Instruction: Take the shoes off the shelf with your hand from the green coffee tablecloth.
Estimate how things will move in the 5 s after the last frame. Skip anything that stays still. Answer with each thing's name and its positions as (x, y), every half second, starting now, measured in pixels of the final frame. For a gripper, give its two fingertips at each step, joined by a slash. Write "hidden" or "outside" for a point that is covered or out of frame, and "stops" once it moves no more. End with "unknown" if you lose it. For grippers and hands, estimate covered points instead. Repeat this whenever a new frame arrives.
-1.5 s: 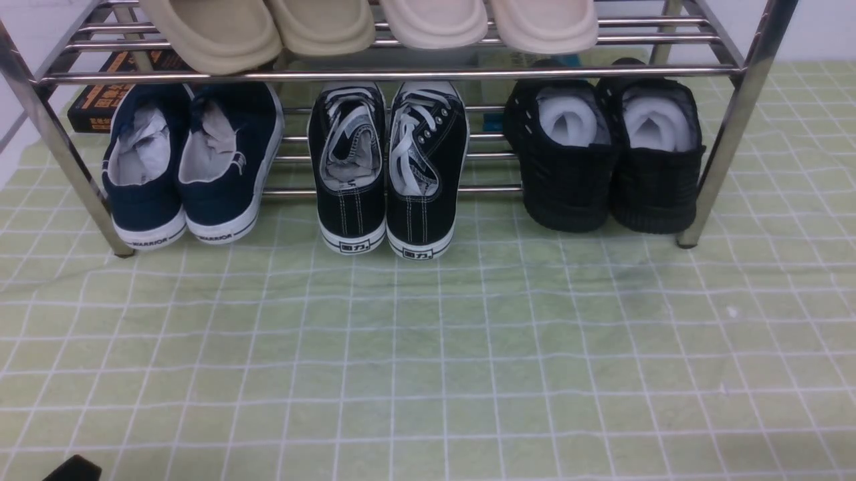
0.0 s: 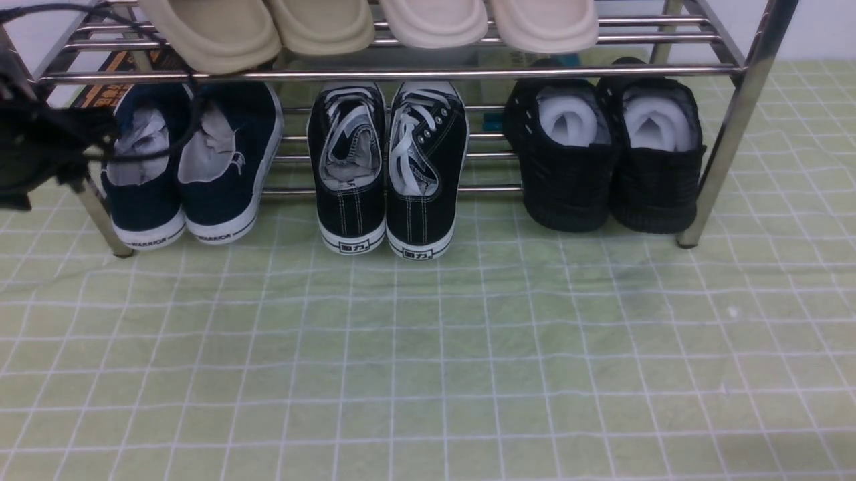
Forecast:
navy slip-on shoe: (147, 163) (147, 163) (147, 163) (131, 175) (110, 245) (93, 347) (119, 374) (139, 379) (145, 387) stops
robot's left gripper: (27, 193)/(76, 178) (76, 164)/(123, 153) (95, 176)/(128, 170) (92, 170)/(97, 169) (2, 187)/(10, 186) outside (63, 368)/(69, 366) (77, 411)/(87, 407) (35, 379)/(88, 354) (77, 294)/(77, 294) (124, 188)/(157, 177)

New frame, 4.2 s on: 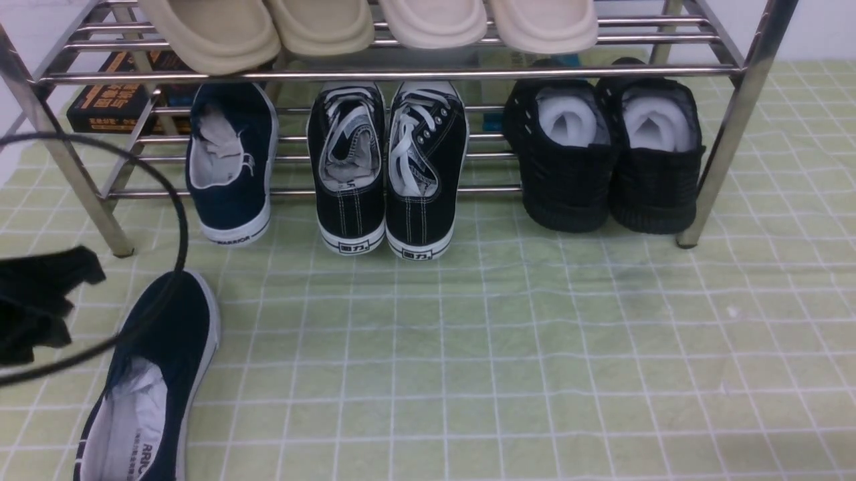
navy slip-on shoe: (231, 160) (231, 160) (231, 160) (231, 160) (229, 162) (183, 199) (239, 311) (250, 373) (254, 370) (278, 354) (272, 386)
robot's left gripper: (24, 345)/(57, 330) (102, 257)/(109, 254) (143, 175)/(182, 162) (173, 171)/(208, 155) (197, 171)/(200, 170) (146, 182)/(149, 181) (238, 325)/(242, 324) (213, 373)/(216, 372) (222, 373)/(226, 372) (237, 353)/(241, 352) (231, 400)/(235, 400)

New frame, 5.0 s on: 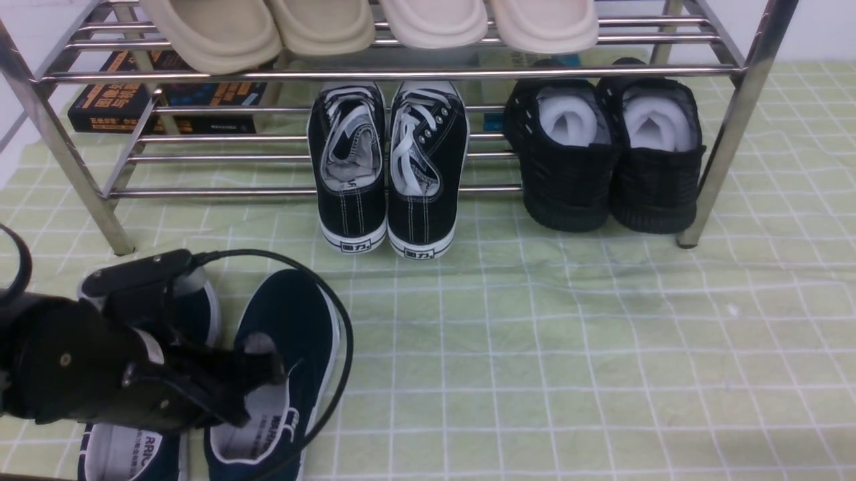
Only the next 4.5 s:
robot's left gripper: (231, 400)/(235, 400) (228, 402)/(232, 401) (195, 359)/(244, 352) (32, 282)/(33, 282) (56, 416)/(56, 416) (88, 392)/(90, 392) (86, 480)/(89, 480) (43, 475)/(48, 475) outside outside

